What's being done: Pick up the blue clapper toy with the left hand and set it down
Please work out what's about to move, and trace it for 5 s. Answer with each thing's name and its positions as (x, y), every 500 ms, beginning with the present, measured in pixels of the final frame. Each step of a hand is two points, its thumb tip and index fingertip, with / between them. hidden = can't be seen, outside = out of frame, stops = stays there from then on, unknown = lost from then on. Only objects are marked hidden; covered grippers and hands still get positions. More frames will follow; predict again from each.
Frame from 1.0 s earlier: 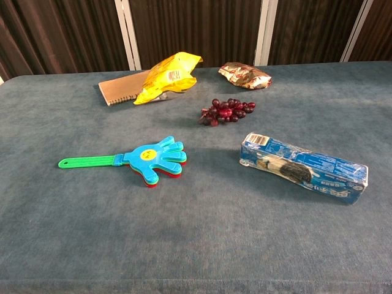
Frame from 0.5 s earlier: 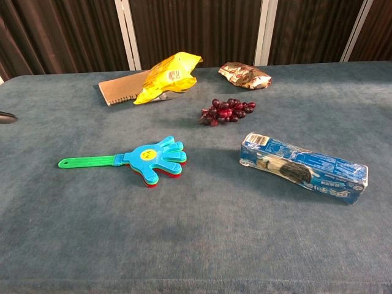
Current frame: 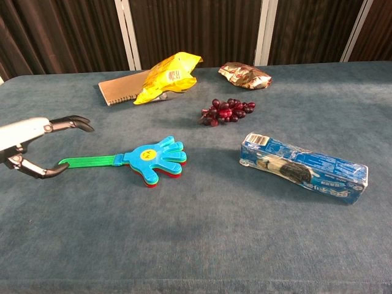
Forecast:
blue hand-shaped clapper toy with green handle: (132, 160) (132, 160) (134, 160) (137, 161) (137, 162) (136, 160) (138, 138) (127, 99) (95, 51) (122, 102) (75, 61)
left robot hand: (69, 165)/(94, 130) (96, 167)/(113, 148) (104, 169)/(117, 154) (114, 170)/(125, 155) (119, 172)/(132, 154) (123, 167)/(130, 153) (124, 148)/(131, 133) (115, 115)/(121, 97) (85, 69)/(87, 54) (103, 116)/(114, 96) (59, 68)/(74, 62)

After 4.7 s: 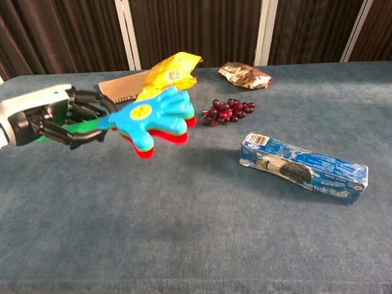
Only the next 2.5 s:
blue hand-shaped clapper toy with green handle: (124, 121) (32, 9) (104, 116) (119, 147) (114, 162) (113, 164)
left robot hand: (104, 130)/(116, 112) (20, 14)/(37, 19) (85, 126)/(99, 111) (100, 155)/(112, 140) (96, 159)/(113, 125) (49, 156)/(76, 107)

